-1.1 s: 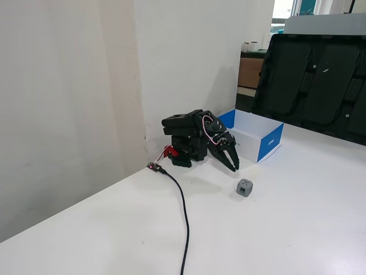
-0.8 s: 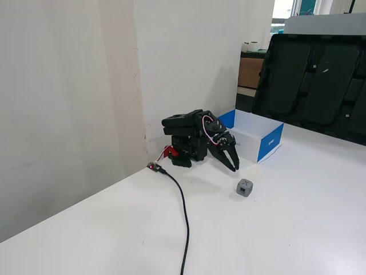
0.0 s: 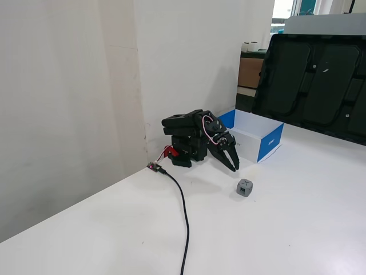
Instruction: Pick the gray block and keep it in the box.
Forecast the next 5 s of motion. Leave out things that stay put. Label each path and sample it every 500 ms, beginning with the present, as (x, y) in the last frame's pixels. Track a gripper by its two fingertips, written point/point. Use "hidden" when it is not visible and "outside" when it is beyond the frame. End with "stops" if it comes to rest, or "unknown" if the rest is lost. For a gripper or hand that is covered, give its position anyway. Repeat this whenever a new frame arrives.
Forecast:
gray block: (245, 188) (245, 188) (245, 188) (245, 188) (245, 188) (245, 188) (244, 188) (243, 187) (243, 187) (248, 180) (267, 143)
gripper: (236, 172)/(236, 172) (236, 172)/(236, 172) (237, 171)/(237, 171) (237, 169)/(237, 169) (236, 165)/(236, 165) (233, 168)/(244, 168) (235, 177)/(249, 179) (236, 184)/(250, 188) (240, 189)/(250, 192) (245, 182)/(254, 184) (262, 148)/(272, 146)

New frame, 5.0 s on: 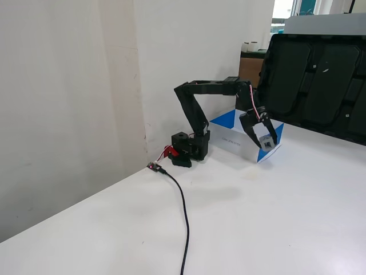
gray block: (267, 143) (263, 125) (257, 119) (249, 137) hidden hidden hidden hidden hidden hidden hidden
gripper: (262, 148)/(272, 146) (259, 126)/(266, 122) (254, 118)/(259, 113) (252, 122)/(258, 117) (261, 134)/(261, 134) (249, 154)/(249, 154) (237, 166)/(237, 166) (232, 173)/(232, 173) (228, 176)/(228, 176) stops

